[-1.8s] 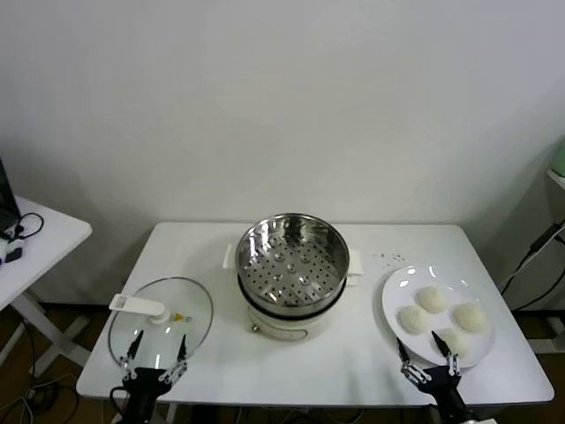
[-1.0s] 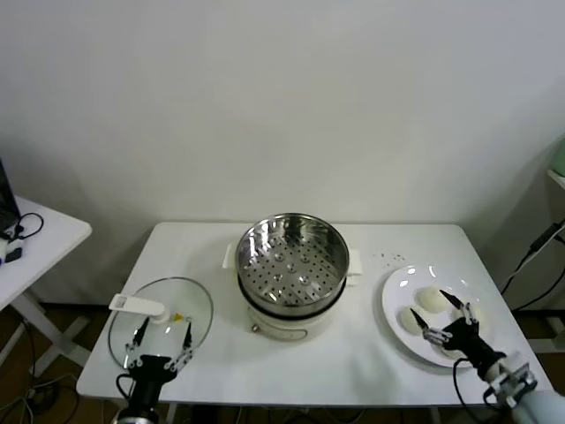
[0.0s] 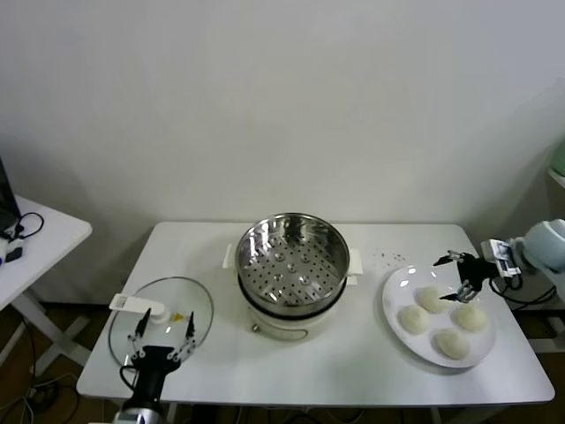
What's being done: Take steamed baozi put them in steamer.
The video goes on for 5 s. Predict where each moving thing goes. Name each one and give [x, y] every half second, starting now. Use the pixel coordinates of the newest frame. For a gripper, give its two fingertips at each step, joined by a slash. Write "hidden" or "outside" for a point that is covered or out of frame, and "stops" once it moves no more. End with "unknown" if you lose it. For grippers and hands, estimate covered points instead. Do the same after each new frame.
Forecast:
white steamed baozi: [432, 299] [432, 299] [432, 299] [430, 295] [426, 282] [422, 270] [399, 244] [348, 221] [311, 230] [298, 240] [294, 243]
robot's left gripper: [148, 311]/[189, 314] [143, 309]/[185, 311] [137, 308]/[179, 309] [137, 308]/[178, 309] [136, 309]/[178, 310] [134, 309]/[176, 310] [137, 309]/[179, 311] [136, 308]/[178, 309] [133, 310]/[175, 310] stops
robot's right gripper: [434, 268]/[441, 301] [430, 275]/[443, 305] [424, 281]/[439, 310] [425, 286]/[441, 314] [426, 290]/[438, 311] [422, 273]/[435, 295] [381, 223]/[399, 241] [323, 217]/[347, 227] [292, 232]/[317, 237] [284, 239]/[308, 242] [280, 245]/[308, 247]

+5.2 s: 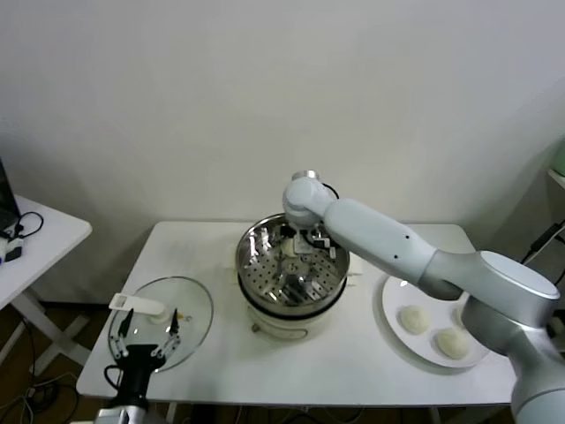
white steamed baozi: [413, 319] [413, 319] [413, 319] [413, 319] [413, 319] [413, 319] [413, 317] [412, 313] [407, 281] [361, 235] [313, 241]
robot's left gripper: [130, 312]/[173, 311] [132, 310]/[174, 309] [138, 306]/[179, 306] [142, 305]/[184, 306] [138, 309]/[179, 309] [137, 309]/[179, 309] [137, 309]/[179, 309] [136, 309]/[177, 309] [140, 308]/[181, 309] [143, 305]/[185, 306] [137, 308]/[179, 309]
robot's right gripper: [279, 243]/[310, 245] [304, 226]/[337, 232] [374, 224]/[399, 251] [421, 274]/[437, 307] [415, 295]/[427, 326] [408, 306]/[420, 336] [406, 306]/[417, 333] [407, 302]/[416, 328] [399, 265]/[406, 289] [353, 218]/[360, 242] [301, 231]/[308, 254]

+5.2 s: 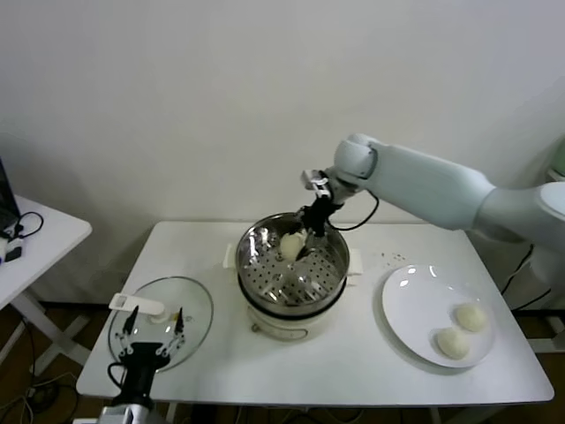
white steamed baozi: [293, 248] [276, 258] [269, 264] [269, 267] stops
robot's right gripper: [284, 242]/[292, 265] [263, 253]/[270, 275] [265, 256]/[273, 278] [264, 256]/[274, 283] [279, 250]/[293, 277] [339, 240]/[359, 268] [409, 272]/[429, 303] [436, 305]/[456, 338] [441, 324]/[461, 358] stops

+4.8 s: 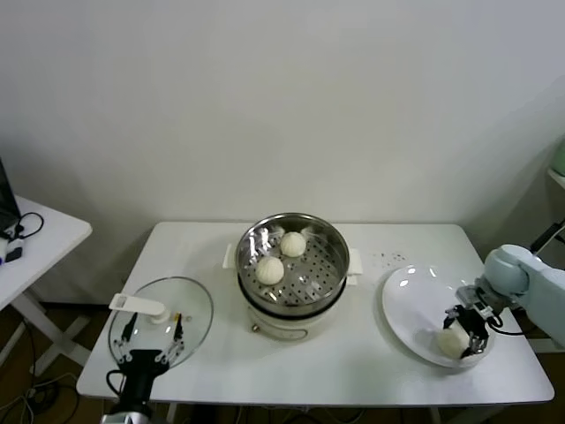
white steamed baozi: [453, 343] [445, 322] [408, 256] [353, 249] [319, 263] [303, 281] [294, 290] stops
robot's right gripper: [442, 331]/[459, 359] [432, 310]/[450, 337] [396, 245]/[421, 266] [331, 241]/[362, 252] [295, 271]/[327, 274] [286, 284]/[317, 283] [279, 292]/[309, 290] [276, 297]/[309, 293] [277, 293]/[312, 289] [290, 257]/[326, 264] [350, 220]/[375, 247]

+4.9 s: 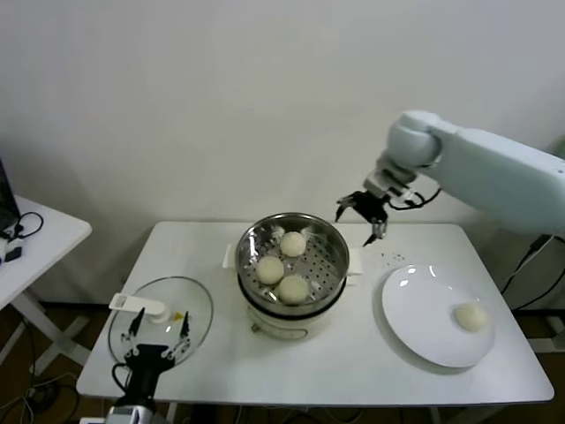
white steamed baozi: [471, 316] [471, 316] [471, 316] [471, 316] [471, 316] [471, 316] [471, 313] [445, 280] [403, 239] [354, 228] [328, 241]
robot's left gripper: [141, 311]/[183, 314] [145, 306]/[187, 309] [144, 307]/[186, 310] [143, 310]/[185, 313] [143, 310]/[185, 313] [142, 310]/[184, 313] [142, 310]/[184, 313] [141, 309]/[184, 312] [146, 303]/[189, 306] [149, 302]/[193, 306] [146, 306]/[190, 310]
robot's right gripper: [336, 224]/[363, 249] [411, 235]/[428, 266] [451, 269]/[467, 300] [456, 288]/[471, 318] [460, 300]/[475, 330] [460, 306]/[475, 333] [461, 304]/[475, 331] [448, 281]/[460, 308] [397, 229]/[407, 254] [346, 216]/[355, 241] [320, 232]/[329, 257]

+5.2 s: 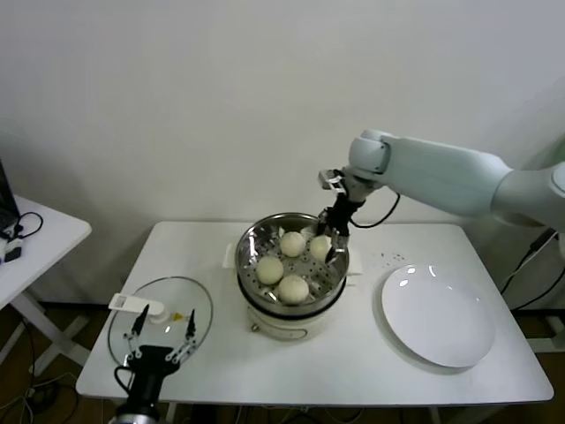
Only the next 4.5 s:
white steamed baozi: [323, 248] [324, 257] [323, 263] stops
robot's left gripper: [146, 308]/[190, 311] [145, 309]/[189, 313] [145, 309]/[189, 313] [146, 309]/[189, 312] [146, 308]/[190, 311] [143, 301]/[186, 304] [142, 295]/[186, 298] [143, 295]/[186, 298] [141, 294]/[184, 298] [138, 297]/[181, 300]
robot's right gripper: [317, 239]/[326, 264] [318, 251]/[327, 275] [317, 254]/[325, 278] [314, 252]/[323, 278] [316, 243]/[326, 269] [310, 213]/[315, 242] [328, 186]/[320, 217] [363, 185]/[342, 211] [399, 212]/[368, 228] [415, 244]/[381, 254]

